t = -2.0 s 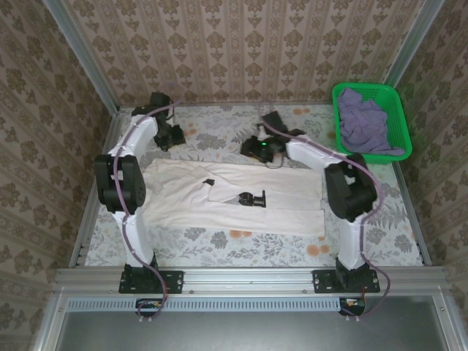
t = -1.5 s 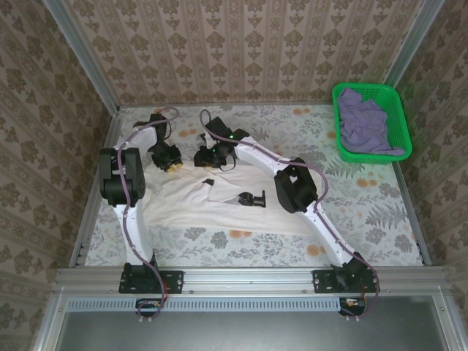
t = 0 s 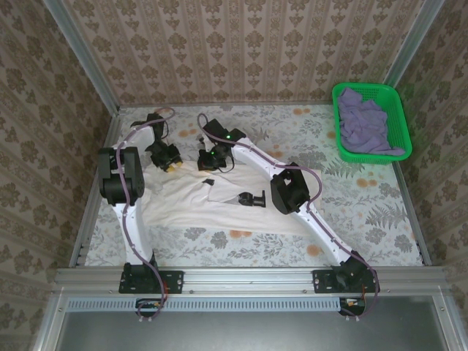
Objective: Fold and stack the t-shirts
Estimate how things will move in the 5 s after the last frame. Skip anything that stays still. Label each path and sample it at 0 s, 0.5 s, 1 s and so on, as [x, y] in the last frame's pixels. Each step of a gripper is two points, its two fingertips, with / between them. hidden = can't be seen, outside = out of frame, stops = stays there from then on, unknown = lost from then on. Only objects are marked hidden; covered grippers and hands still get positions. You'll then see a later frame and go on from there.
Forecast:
white t-shirt: [231, 197] [231, 197] [231, 197] [231, 197] [231, 197] [231, 197] [230, 197] [230, 197] [230, 197] [250, 190] [267, 185]
robot's left gripper: [174, 170]/[179, 166] [174, 168]/[179, 166] [174, 168]/[179, 165] [174, 168]/[179, 165] [174, 168]/[180, 165] [174, 168]/[180, 165] [172, 167]/[180, 163] [170, 155]/[181, 151] [177, 174]/[186, 169] [208, 142]/[217, 136] [249, 129]/[263, 120]
robot's right gripper: [200, 170]/[201, 170] [196, 173]/[196, 173] [206, 189]/[208, 189] [219, 199]/[225, 196] [192, 166]/[195, 166] [188, 193]/[189, 193] [204, 204]/[206, 204] [276, 170]/[284, 173] [298, 181]/[305, 185] [299, 188]/[309, 194] [275, 205]/[285, 208]

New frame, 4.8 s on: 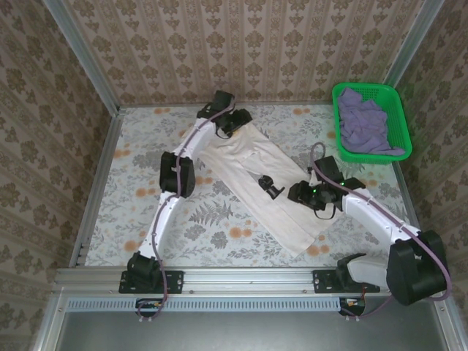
white t-shirt: [268, 186] [265, 183] [249, 188] [229, 192] [222, 192] [222, 192] [227, 183] stops
robot's left gripper: [238, 129]/[249, 121] [215, 118]/[236, 110] [157, 192]/[178, 184] [152, 199]/[172, 189] [168, 175]/[185, 166] [191, 157]/[201, 152] [206, 145]/[217, 140] [196, 138]/[212, 129] [169, 157]/[186, 149] [173, 197]/[187, 191] [182, 224]/[193, 221]
robot's right gripper: [290, 197]/[300, 201] [268, 213]/[276, 215] [240, 213]/[248, 216] [192, 215]/[201, 220] [222, 171]/[232, 176] [236, 151]/[238, 152] [246, 140]/[250, 141] [246, 117]/[256, 121] [268, 117]/[282, 120] [295, 130]/[314, 133] [281, 229]/[291, 234]

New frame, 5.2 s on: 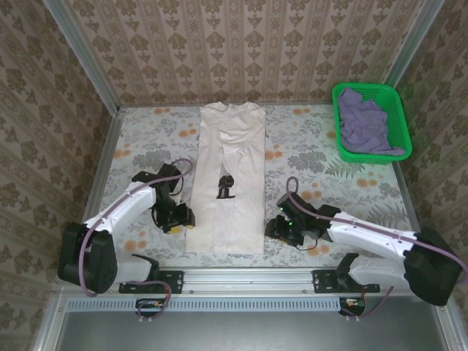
white t-shirt: [228, 181] [228, 181] [228, 181] [228, 181] [228, 181] [229, 182] [231, 184] [234, 186] [234, 169] [233, 158] [233, 155]
robot's left gripper: [179, 231]/[191, 227] [179, 243]/[190, 239] [183, 244]/[192, 240] [184, 249]/[193, 245] [184, 249]/[188, 247] [188, 244]/[188, 244] [191, 242]/[191, 242] [196, 253]/[196, 253] [204, 200]/[204, 200] [205, 168]/[205, 168] [201, 157]/[202, 157]
robot's right gripper: [268, 234]/[278, 239] [260, 244]/[269, 248] [258, 246]/[266, 249] [258, 247]/[265, 249] [258, 251]/[261, 252] [262, 250]/[263, 250] [267, 248]/[268, 249] [272, 255]/[273, 255] [268, 194]/[269, 194] [263, 164]/[264, 164] [264, 157]/[264, 157]

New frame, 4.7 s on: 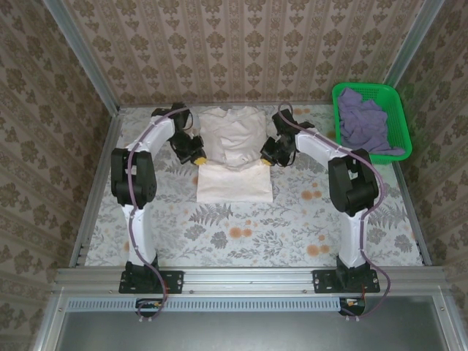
white t-shirt: [233, 156] [233, 155] [233, 155] [232, 156] [231, 171] [232, 178] stops
robot's left gripper: [204, 163]/[204, 163] [197, 159]/[203, 154] [194, 158]/[201, 154] [209, 198]/[216, 195] [202, 222]/[210, 220] [209, 176]/[211, 175] [204, 182]/[206, 181] [184, 178]/[197, 170] [188, 229]/[198, 221] [193, 228]/[199, 223] [197, 226]/[197, 226]
robot's right gripper: [264, 161]/[265, 161] [261, 151]/[269, 157] [269, 161]/[271, 164] [254, 195]/[255, 196] [257, 218]/[258, 219] [258, 182]/[259, 183] [261, 175]/[262, 176] [265, 174]/[273, 181] [269, 214]/[279, 219] [270, 222]/[277, 225] [273, 223]/[274, 224]

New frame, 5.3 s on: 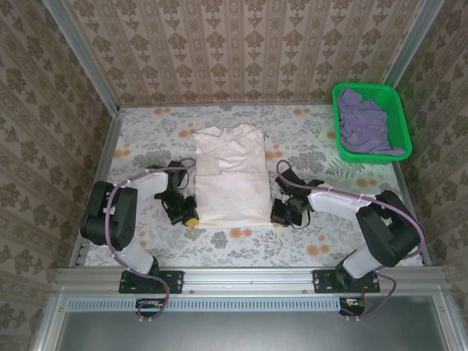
white t-shirt: [232, 178] [236, 196] [238, 195] [238, 181] [235, 170] [232, 162] [231, 165] [228, 181] [224, 189] stops
robot's left gripper: [196, 224]/[196, 224] [198, 246]/[198, 246] [201, 228]/[201, 228] [204, 173]/[204, 173] [201, 138]/[201, 138] [188, 142]/[198, 131] [219, 170]/[224, 168] [209, 202]/[216, 200] [199, 173]/[212, 168] [198, 169]/[203, 166] [192, 170]/[204, 163]
robot's right gripper: [274, 223]/[275, 223] [279, 243]/[280, 244] [277, 231]/[278, 231] [273, 177]/[274, 178] [262, 137]/[263, 138] [275, 143]/[282, 148] [248, 175]/[248, 176] [257, 201]/[257, 201] [257, 176]/[259, 177] [245, 161]/[246, 162] [255, 162]/[257, 164]

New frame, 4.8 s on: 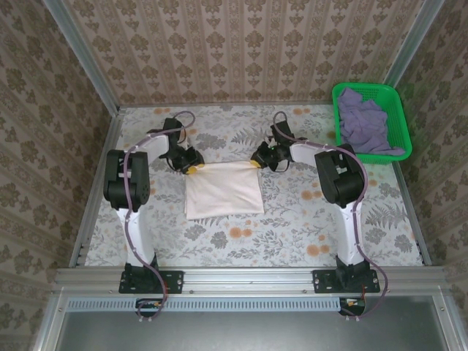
white t-shirt: [224, 189] [221, 189] [218, 189] [211, 179] [185, 153] [167, 140] [159, 137] [152, 134] [149, 133] stops
robot's left gripper: [195, 171]/[201, 167] [177, 161]/[194, 149] [178, 187]/[191, 179] [189, 177]/[191, 176] [163, 138]/[164, 138] [133, 127]/[133, 127] [119, 123]/[131, 119] [110, 112]/[132, 100] [134, 154]/[157, 142] [124, 177]/[149, 168] [134, 164]/[159, 161]
robot's right gripper: [252, 162]/[253, 163] [257, 157]/[264, 164] [267, 165]/[275, 172] [289, 163]/[298, 170] [295, 161]/[305, 168] [302, 163]/[311, 170] [298, 159]/[307, 167] [304, 155]/[316, 163] [323, 163]/[350, 172] [321, 174]/[348, 177] [312, 163]/[338, 163]

